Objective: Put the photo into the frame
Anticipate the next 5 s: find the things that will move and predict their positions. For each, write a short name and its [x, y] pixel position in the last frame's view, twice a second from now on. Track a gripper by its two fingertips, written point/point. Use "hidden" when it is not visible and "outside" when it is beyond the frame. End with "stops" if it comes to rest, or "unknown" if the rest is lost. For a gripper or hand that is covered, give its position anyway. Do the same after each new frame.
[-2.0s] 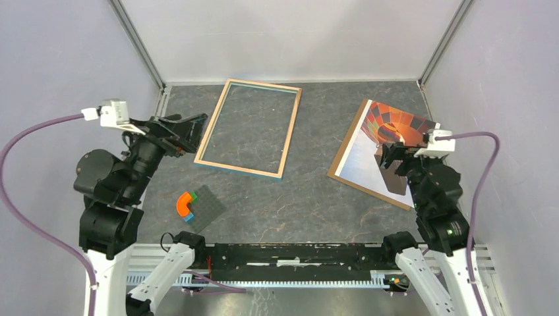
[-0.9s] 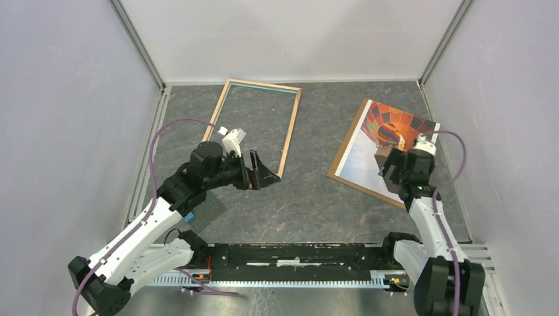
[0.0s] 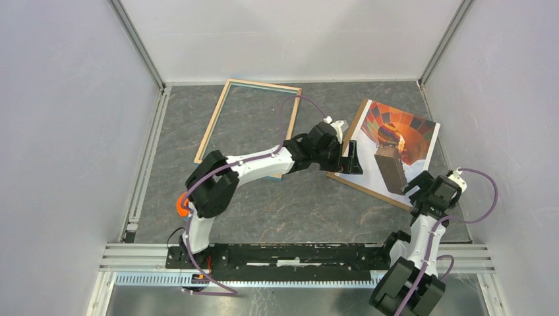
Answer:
hot-air balloon photo: [389, 151] [387, 148] [380, 140] stops
brown backing board: [384, 152] [383, 149] [377, 141] stops
clear plastic sheet: [389, 151] [387, 148] [381, 140] stops
robot's left gripper: [341, 170]/[361, 172] [349, 165]/[368, 168] [339, 147]/[357, 148] [336, 148]/[354, 148] stops
robot's right gripper: [408, 187]/[425, 206] [391, 183]/[410, 196] [380, 174]/[398, 182] [381, 176]/[397, 187] [374, 184]/[389, 196] [373, 183]/[388, 195] [372, 182]/[385, 195] [377, 176]/[388, 189] [379, 173]/[388, 187] [383, 165]/[390, 179] [387, 163]/[392, 176]

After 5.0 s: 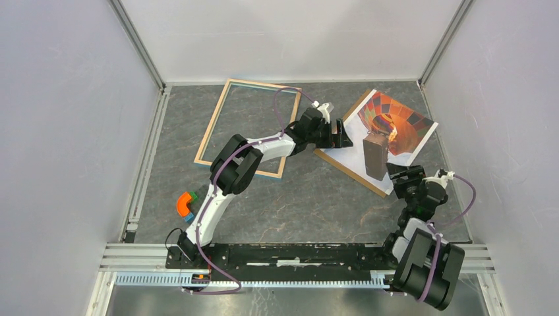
clear plastic sheet: [381, 140] [381, 140] [379, 140] [377, 141] [371, 141] [370, 141] [369, 141] [367, 137] [352, 104] [266, 124] [255, 126]
robot's left gripper: [336, 145]/[352, 145] [336, 150]/[353, 152] [316, 152]/[336, 159] [330, 179]/[351, 200] [345, 177]/[356, 200] [358, 168]/[366, 184] [361, 168]/[363, 172] [361, 161]/[361, 161] [328, 122]/[328, 122] [256, 111]/[256, 111] [230, 127]/[230, 127]
robot's right gripper: [387, 163]/[392, 175] [389, 169]/[390, 171] [387, 169]/[387, 169] [387, 165]/[387, 165] [379, 164]/[379, 164] [378, 165]/[378, 165] [379, 163]/[379, 163] [379, 144]/[391, 154] [415, 71]/[438, 76] [377, 97]/[395, 103] [359, 103]/[377, 108]

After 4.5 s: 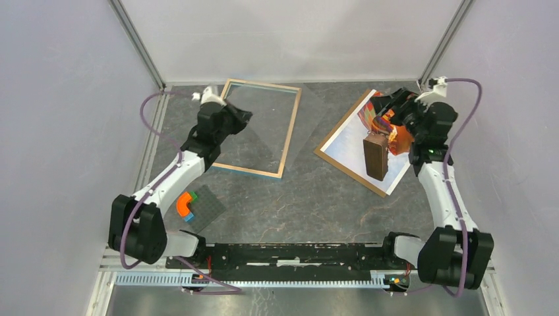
robot's left gripper: [252, 113]/[252, 113] [229, 127]/[229, 127] [224, 133]/[224, 133] [223, 139]/[223, 139] [220, 139]/[220, 139] [220, 142]/[220, 142] [221, 145]/[221, 145] [221, 146]/[221, 146] [221, 148]/[221, 148] [225, 149]/[225, 149] [227, 149]/[227, 149]
robot's right gripper: [373, 98]/[391, 104] [359, 103]/[377, 108] [358, 103]/[376, 108] stops

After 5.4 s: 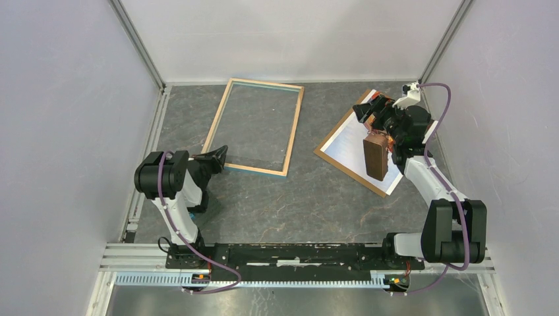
robot's left gripper: [227, 146]/[227, 146] [228, 146]/[228, 146] [235, 143]/[235, 143] [237, 143]/[235, 137] [242, 145]/[242, 140] [244, 141]/[244, 141] [243, 136]/[243, 136] [243, 137]/[243, 137] [244, 143]/[241, 135] [246, 148]/[244, 131] [243, 149]/[245, 127]

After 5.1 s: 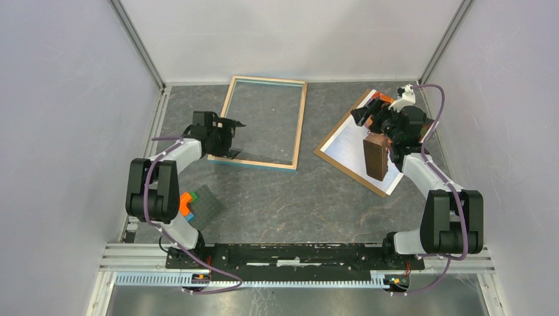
robot's left gripper: [242, 149]/[245, 126] [233, 157]/[238, 134] [235, 153]/[246, 131] [244, 161]/[253, 142] [246, 159]/[255, 140] [247, 158]/[255, 139] [246, 160]/[255, 141] [247, 160]/[256, 141] [249, 158]/[258, 140] stops
robot's right gripper: [353, 111]/[371, 116] [354, 111]/[371, 115] [353, 113]/[371, 117] [353, 113]/[372, 117] [353, 113]/[371, 117] [353, 114]/[370, 118] [353, 113]/[371, 117] [353, 113]/[370, 118] [352, 113]/[369, 117] [302, 127]/[316, 127] [299, 137]/[307, 137]

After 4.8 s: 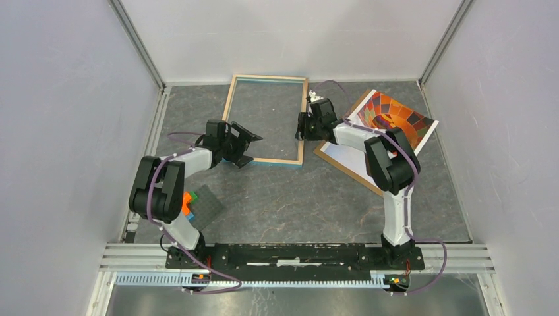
wooden picture frame: [266, 118] [267, 119] [275, 132] [279, 142] [279, 145] [279, 145] [279, 145] [279, 145] [277, 143] [274, 140] [274, 138]
clear plastic sheet: [266, 118] [267, 119] [275, 132] [279, 142] [279, 145] [279, 145] [279, 145] [279, 145] [277, 143] [274, 140] [274, 138]
robot's left gripper: [251, 158]/[260, 139] [251, 159]/[259, 140] [251, 171]/[260, 152] [231, 177]/[246, 161] [224, 164]/[234, 157] [228, 158]/[235, 154] stops
robot's right gripper: [297, 136]/[308, 136] [304, 140]/[304, 140] [310, 155]/[312, 155] [316, 169]/[327, 167] [297, 183]/[311, 170] [267, 195]/[276, 180] [257, 194]/[262, 183] [258, 187]/[261, 181] [256, 183]/[258, 178] [258, 179]/[262, 175] [301, 160]/[319, 154]

